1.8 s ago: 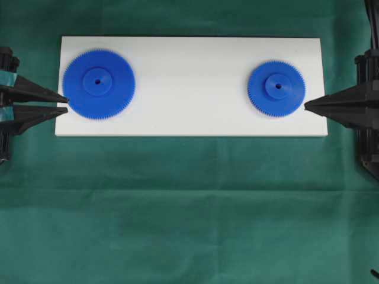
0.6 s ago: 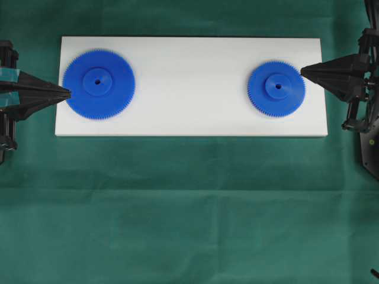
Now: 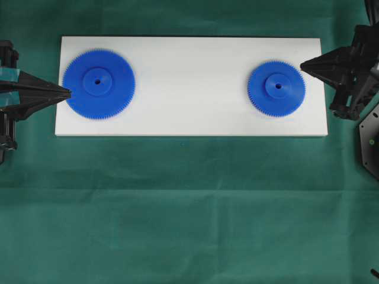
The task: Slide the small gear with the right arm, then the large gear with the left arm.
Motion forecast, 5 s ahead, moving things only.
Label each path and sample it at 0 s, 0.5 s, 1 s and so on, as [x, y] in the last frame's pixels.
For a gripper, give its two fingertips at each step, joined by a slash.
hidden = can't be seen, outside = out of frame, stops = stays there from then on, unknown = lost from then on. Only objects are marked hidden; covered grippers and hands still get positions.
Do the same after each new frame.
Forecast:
small blue gear: [277, 89] [277, 89] [277, 89] [275, 88] [259, 85] [230, 82] [159, 90] [150, 92] [144, 93] [150, 94] [183, 94]
large blue gear: [98, 84] [98, 84] [98, 84] [98, 84] [98, 84] [98, 84] [95, 85] [86, 84] [81, 84] stops
robot's left gripper: [63, 90]/[63, 90] [63, 90]/[63, 90] [64, 91]/[64, 92] [64, 92]/[64, 92] [63, 92]/[63, 92] [63, 92]/[63, 92] [63, 94]/[63, 94] [63, 97]/[63, 97] stops
robot's right gripper: [302, 77]/[310, 58] [286, 83]/[293, 66] [276, 91]/[283, 74] [274, 92]/[282, 76] [274, 92]/[282, 76] [229, 91]/[235, 75] [158, 99]/[162, 81] [147, 102]/[150, 84] [146, 102]/[150, 84] [146, 102]/[150, 84] [187, 100]/[193, 83]

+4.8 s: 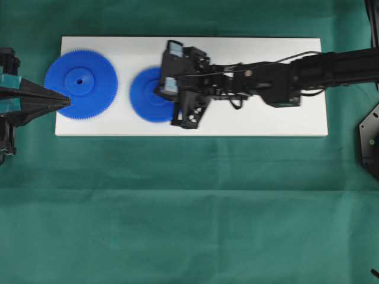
small blue gear: [158, 95] [221, 92] [276, 91] [302, 96] stops
robot's left gripper: [63, 97]/[63, 97] [53, 98]/[53, 99] [50, 102]/[50, 102] [51, 103]/[51, 103] [51, 103]/[51, 103] [51, 103]/[51, 103] [52, 101]/[52, 101] [53, 77]/[53, 77] [63, 69]/[63, 69] [72, 71]/[72, 71] [80, 68]/[80, 68]
robot's right gripper: [162, 102]/[167, 84] [225, 93]/[232, 78] [284, 101]/[292, 87] [303, 102]/[313, 88] [299, 93]/[308, 79] [304, 74]/[314, 58] [309, 77]/[318, 61] stops

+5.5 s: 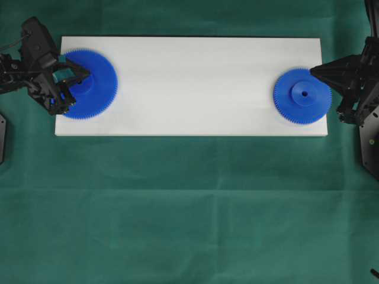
large blue gear: [81, 84] [81, 85] [80, 85] [82, 84] [95, 83] [131, 87] [183, 92] [235, 98] [241, 100] [221, 99] [178, 96]
robot's left gripper: [86, 71]/[86, 71] [79, 76]/[79, 76] [76, 80]/[76, 80] [79, 79]/[79, 79] [83, 79]/[83, 79] [146, 90]/[146, 90] [231, 99]/[231, 99] [248, 100]/[248, 100] [245, 100]/[245, 100] [228, 101]/[228, 101] [174, 95]/[174, 95]

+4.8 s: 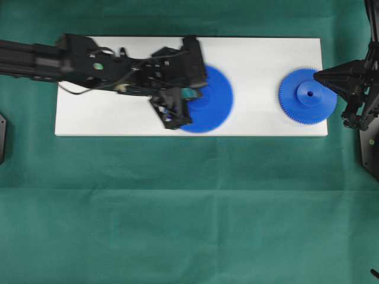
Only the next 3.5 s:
large blue gear: [198, 98] [152, 93] [110, 92] [78, 95] stops
robot's left gripper: [199, 99]/[199, 99] [147, 91]/[147, 91] [100, 89]/[100, 89] [78, 88]/[78, 88] [91, 79]/[91, 79] [95, 79]/[95, 79] [93, 99]/[93, 99] [80, 114]/[80, 114]
robot's right gripper: [315, 87]/[324, 70] [315, 89]/[323, 72] [314, 92]/[321, 75] [314, 92]/[321, 75] [313, 92]/[321, 76] [313, 93]/[321, 76] [311, 102]/[316, 84] [311, 119]/[314, 99]

